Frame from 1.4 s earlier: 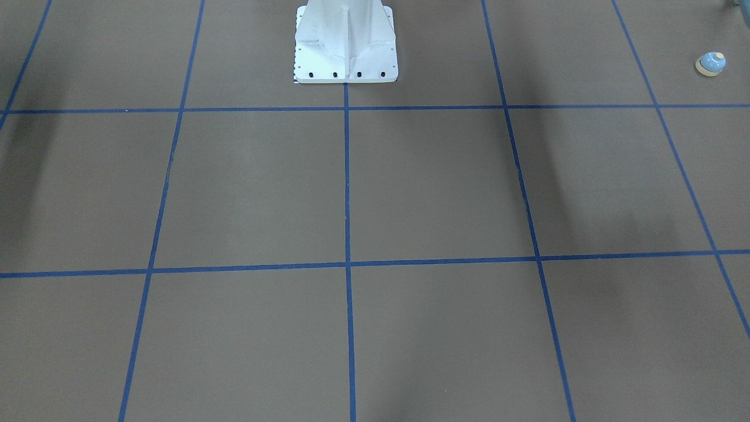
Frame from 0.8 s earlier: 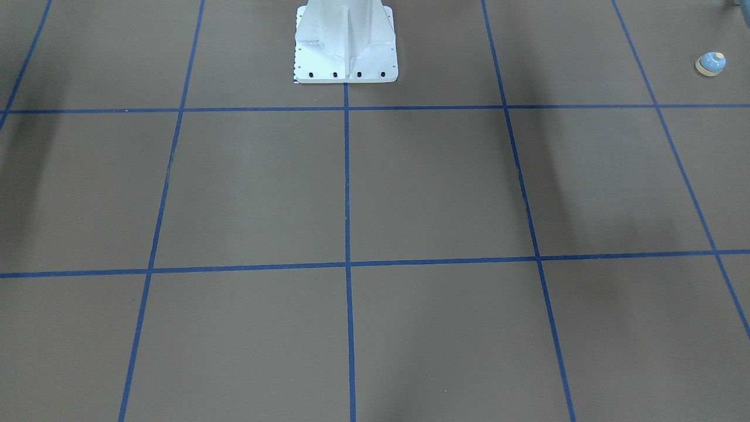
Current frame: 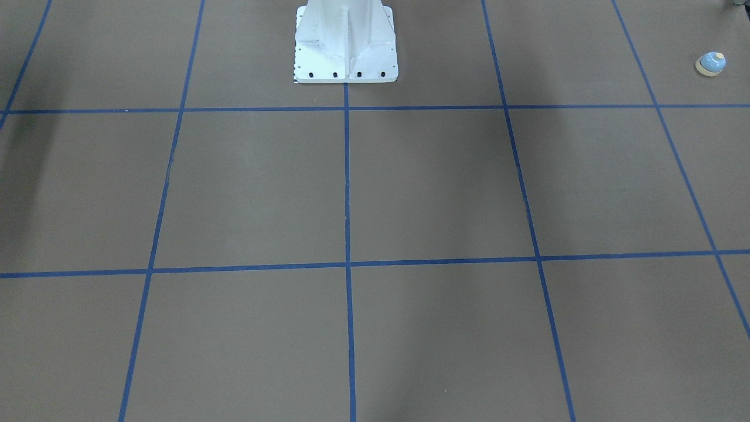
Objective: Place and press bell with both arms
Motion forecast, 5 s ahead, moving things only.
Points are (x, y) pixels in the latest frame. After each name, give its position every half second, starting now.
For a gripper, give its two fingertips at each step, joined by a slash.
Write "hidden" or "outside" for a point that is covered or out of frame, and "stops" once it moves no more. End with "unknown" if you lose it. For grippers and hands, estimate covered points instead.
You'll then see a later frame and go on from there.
robot's left gripper: outside outside (689, 79)/(646, 97) (621, 85)/(587, 110) (627, 69)/(607, 102) (648, 47)/(644, 80) (664, 48)/(668, 77) (688, 50)/(695, 76) (697, 57)/(704, 82) (698, 54)/(704, 78) (695, 49)/(701, 73)

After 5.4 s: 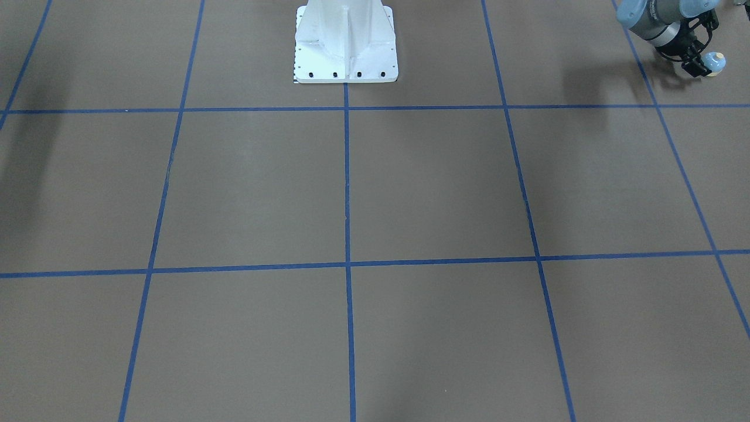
small blue bell: (712, 63) (713, 63) (713, 62) (715, 60) (719, 51) (723, 42) hidden hidden hidden hidden hidden
robot's left gripper: (701, 52)/(707, 76) (708, 55)/(714, 79) (712, 57)/(717, 79) (712, 59)/(716, 76) (714, 48)/(718, 65) (723, 39)/(728, 56) (726, 30)/(730, 48) (730, 26)/(734, 44) stops

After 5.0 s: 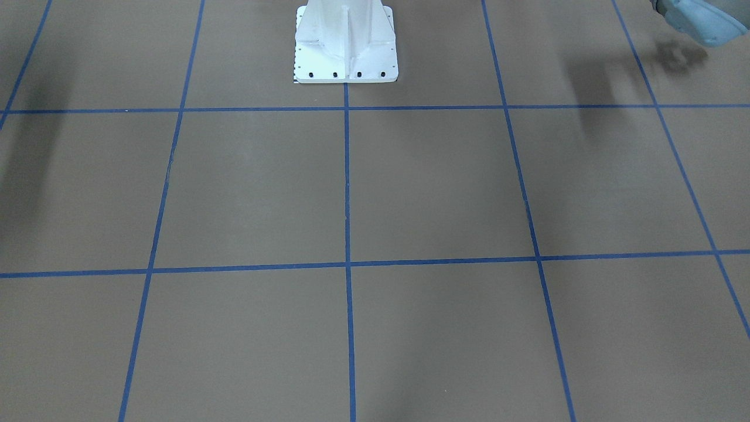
robot's left gripper: (728, 21)/(731, 39) (725, 7)/(726, 26) outside/(731, 17) outside/(736, 5) outside outside outside outside outside outside outside

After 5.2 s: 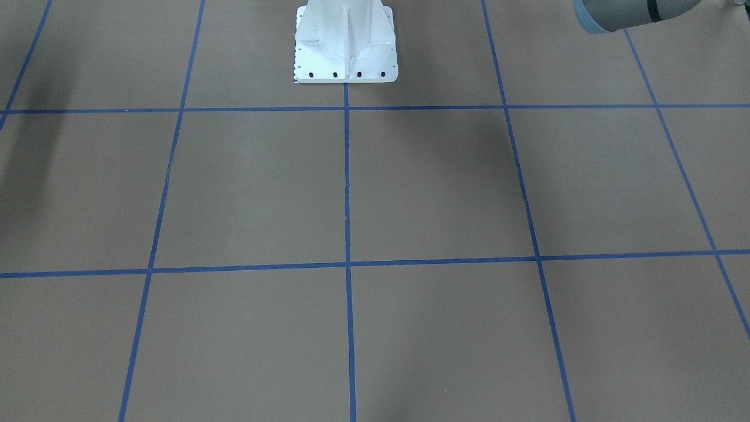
small blue bell: hidden hidden hidden hidden hidden hidden hidden hidden hidden (491, 32) (481, 61)
robot's left gripper: outside outside outside outside outside outside outside outside outside/(480, 1) (502, 31)/(474, 37) (505, 65)/(474, 71)

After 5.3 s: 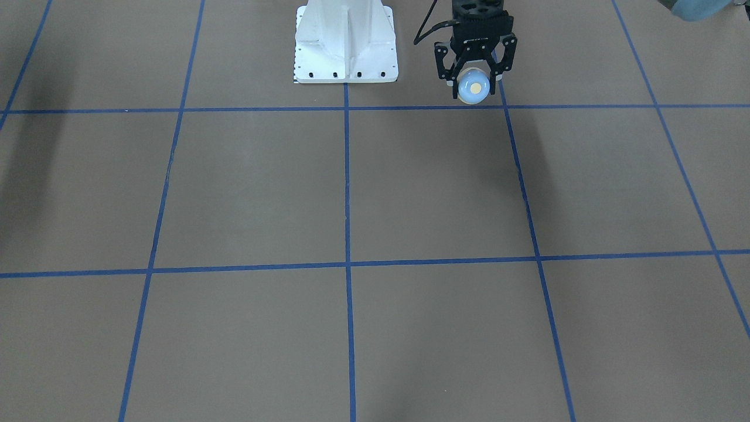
small blue bell: (472, 86) (435, 137) (411, 180) (389, 206) (367, 221) (346, 237) (346, 244) stops
robot's left gripper: (490, 93)/(458, 97) (453, 146)/(417, 146) (425, 197)/(388, 192) (402, 222)/(367, 218) (374, 238)/(342, 234) (355, 248)/(324, 244) (356, 251)/(326, 246) (367, 255)/(326, 249) (370, 263)/(326, 256) (432, 306)/(384, 299) (565, 330)/(515, 322)

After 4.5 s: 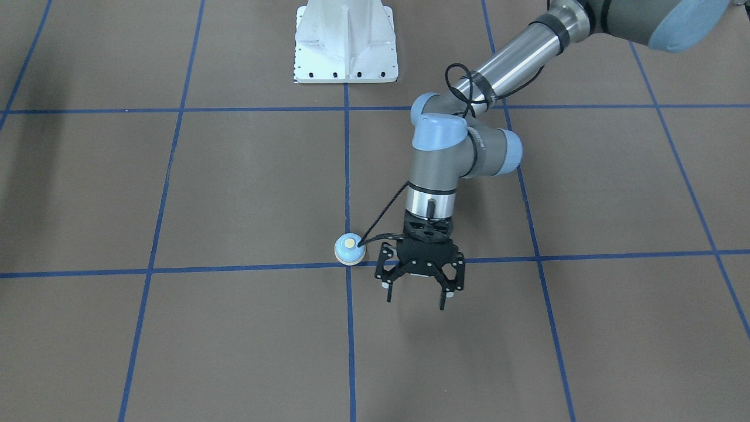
robot's left gripper: (431, 306)/(383, 298) (564, 329)/(513, 322) (669, 321)/(617, 313) outside/(700, 268) outside outside stops
robot's right gripper: outside outside (128, 222)/(74, 228) (240, 235)/(196, 235) (293, 244)/(265, 244) (333, 240)/(333, 240) (354, 245)/(354, 245) (353, 251)/(353, 251) (349, 253)/(349, 253) (350, 254)/(350, 254) (354, 246)/(343, 246)

